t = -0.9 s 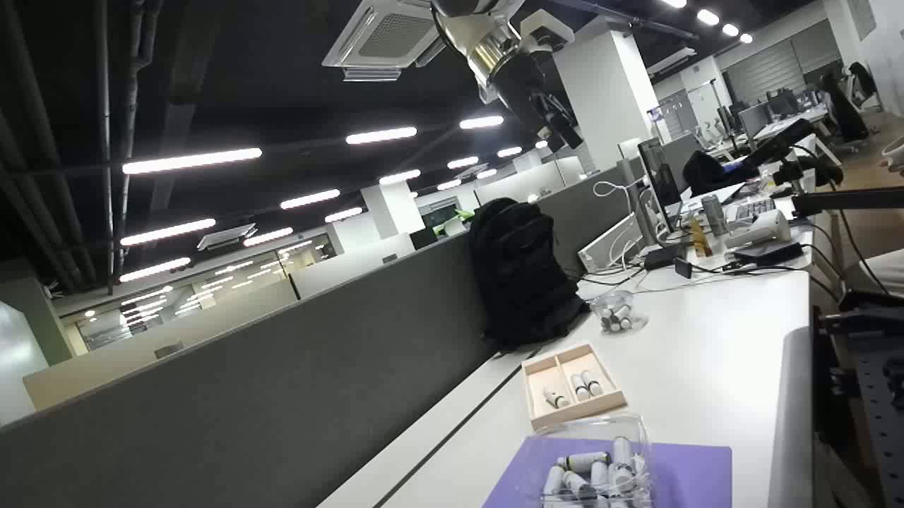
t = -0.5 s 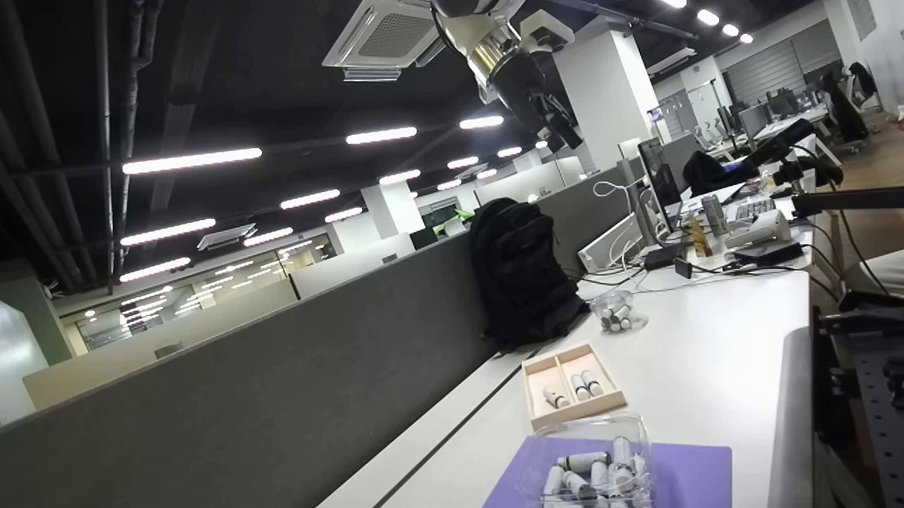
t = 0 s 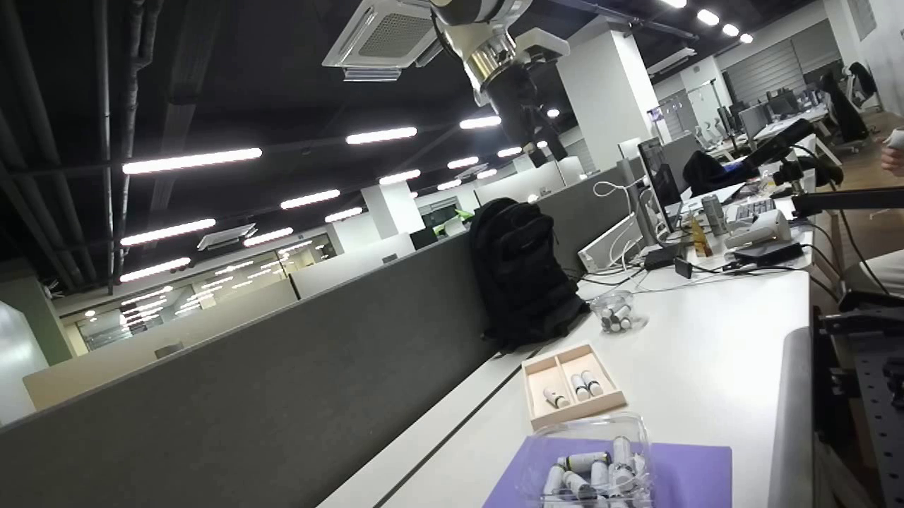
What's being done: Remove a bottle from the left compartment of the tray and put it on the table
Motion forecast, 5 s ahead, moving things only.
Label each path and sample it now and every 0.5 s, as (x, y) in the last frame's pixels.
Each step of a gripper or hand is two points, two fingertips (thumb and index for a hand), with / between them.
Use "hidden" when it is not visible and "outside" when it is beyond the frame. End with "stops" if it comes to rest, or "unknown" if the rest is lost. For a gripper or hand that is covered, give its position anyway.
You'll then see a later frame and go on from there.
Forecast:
human hand: (894, 141)/(883, 150) outside (879, 159)/(855, 169) (881, 185)/(858, 195) (885, 209)/(861, 215) outside (894, 158)/(873, 168) (893, 163)/(871, 172) (895, 165)/(875, 174) (899, 164)/(884, 173) outside
gripper: (561, 160)/(542, 165) (530, 221)/(504, 230) (523, 277)/(495, 288) (522, 280)/(495, 292) (546, 303)/(518, 318) (564, 333)/(535, 350) (566, 340)/(537, 358) (566, 353)/(539, 372) (557, 372)/(533, 393) (549, 381)/(532, 397) (543, 384)/(536, 393)

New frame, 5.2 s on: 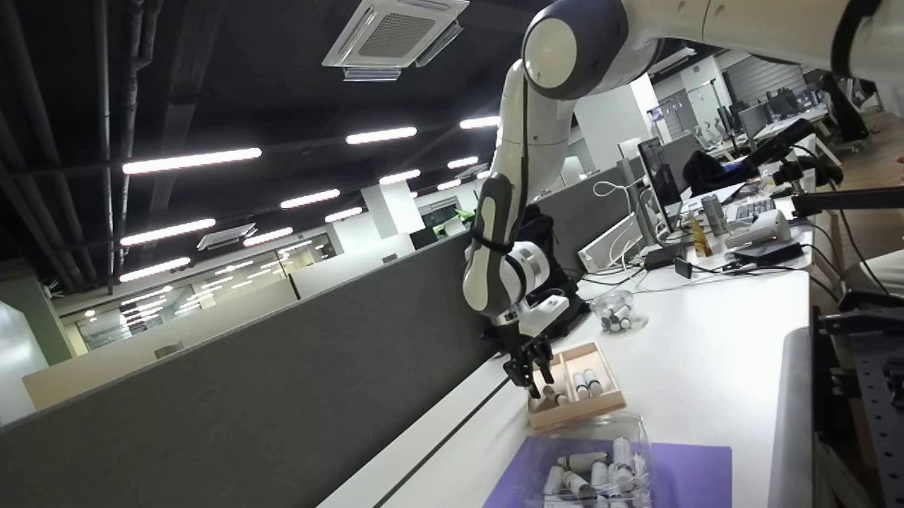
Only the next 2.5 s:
small white bottle with dark band: (555, 395) (555, 395) (555, 395) (545, 404) (534, 413) (524, 422)
gripper: (549, 382)/(537, 395) (558, 380)/(540, 402) (555, 393)/(547, 403) (535, 392)/(529, 398) (506, 403)/(500, 409) (522, 423)/(518, 432)

